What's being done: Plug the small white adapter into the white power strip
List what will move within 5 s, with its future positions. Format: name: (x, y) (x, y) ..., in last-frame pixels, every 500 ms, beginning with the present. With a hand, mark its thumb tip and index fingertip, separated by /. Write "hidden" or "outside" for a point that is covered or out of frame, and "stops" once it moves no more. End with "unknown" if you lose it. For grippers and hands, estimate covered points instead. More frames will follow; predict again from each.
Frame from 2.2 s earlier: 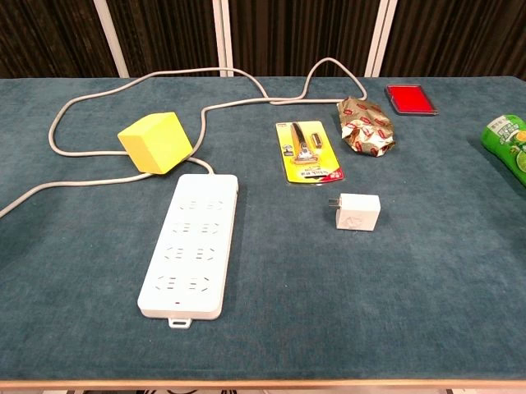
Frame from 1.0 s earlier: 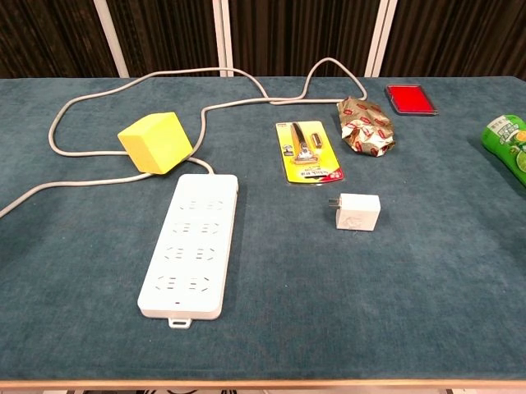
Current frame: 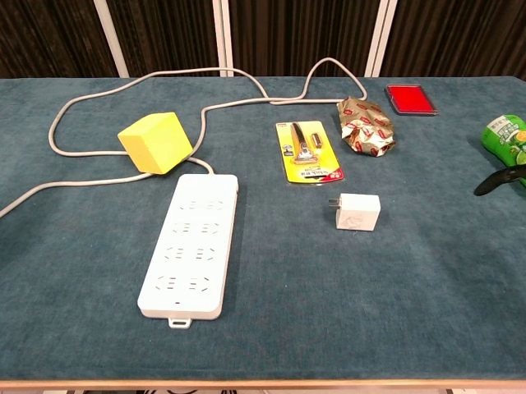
small white adapter: (358, 212) (358, 212) (358, 212) (358, 212) (350, 211) (339, 205) (327, 204) stops
five-fingered robot hand: (524, 218)/(476, 193) (471, 227)/(419, 209) (446, 226)/(400, 208) (428, 227)/(384, 210) (415, 222)/(373, 209) (394, 208)/(350, 193) (380, 185)/(341, 156) (380, 194)/(350, 138) (363, 214)/(343, 155) (341, 216)/(329, 174) (331, 214)/(325, 182)

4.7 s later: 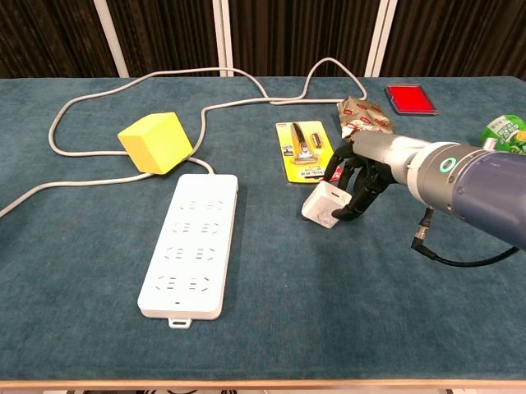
small white adapter: (327, 204) (327, 204) (326, 205) (323, 205) (312, 179) (299, 169) (277, 167) (251, 168) (224, 173) (219, 174) (218, 178)
five-fingered robot hand: (334, 214)/(325, 180) (329, 213)/(325, 183) (325, 213)/(324, 186) (321, 211)/(322, 186) (312, 187)/(308, 159) (302, 178)/(288, 151) (279, 175)/(265, 149) (253, 176)/(240, 151) (225, 182)/(215, 156) (220, 183)/(210, 157) (218, 187)/(209, 161)

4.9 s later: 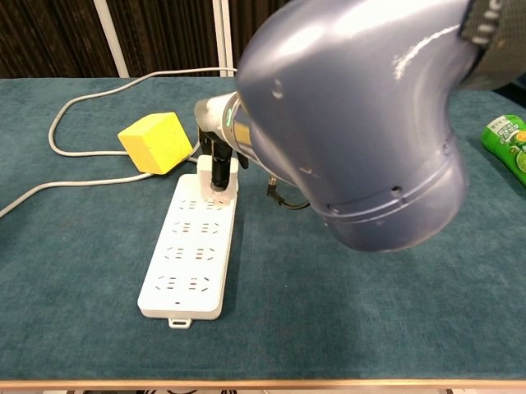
small white adapter: (218, 177) (220, 179) (222, 182) (224, 185) (225, 187) (220, 191) (210, 196) (207, 195) (204, 197) (202, 198) (201, 201)
white power strip: (191, 245) (191, 245) (191, 245) (191, 245) (190, 246) (187, 249) (181, 256) (181, 255) (180, 258) (179, 259) (178, 263)
yellow cube: (155, 143) (155, 143) (155, 143) (155, 143) (155, 143) (154, 143) (149, 144) (145, 145) stops
five-fingered robot hand: (218, 186)/(209, 161) (220, 188)/(211, 163) (222, 191)/(213, 165) (224, 194)/(215, 168) (225, 196)/(215, 171) (220, 202)/(210, 175) (212, 207)/(200, 181) (210, 208)/(197, 181) (208, 212)/(193, 184) (207, 215)/(192, 186) (211, 223)/(188, 185)

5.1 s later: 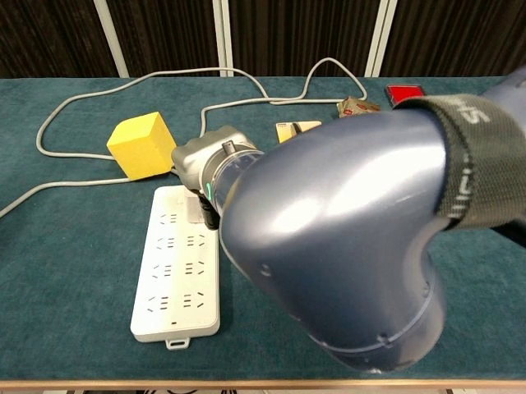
five-fingered robot hand: (212, 225)/(187, 185) (219, 215)/(187, 171) (253, 171)/(225, 137) (262, 170)/(229, 134) (251, 183)/(215, 146) (232, 204)/(200, 169) (223, 218)/(192, 183) (222, 221)/(193, 186) (217, 224)/(187, 186) (216, 225)/(186, 187) (220, 228)/(189, 189)

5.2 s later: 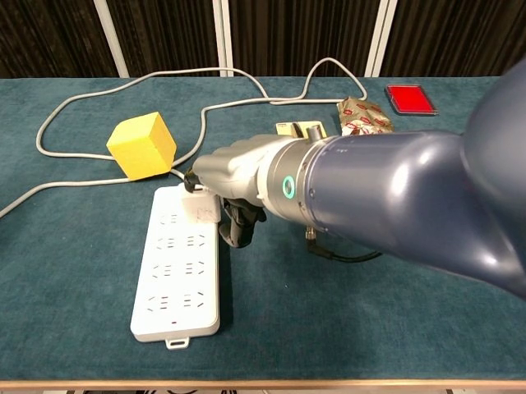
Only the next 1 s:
five-fingered robot hand: (222, 229)/(190, 190) (223, 231)/(190, 190) (209, 154)/(181, 95)

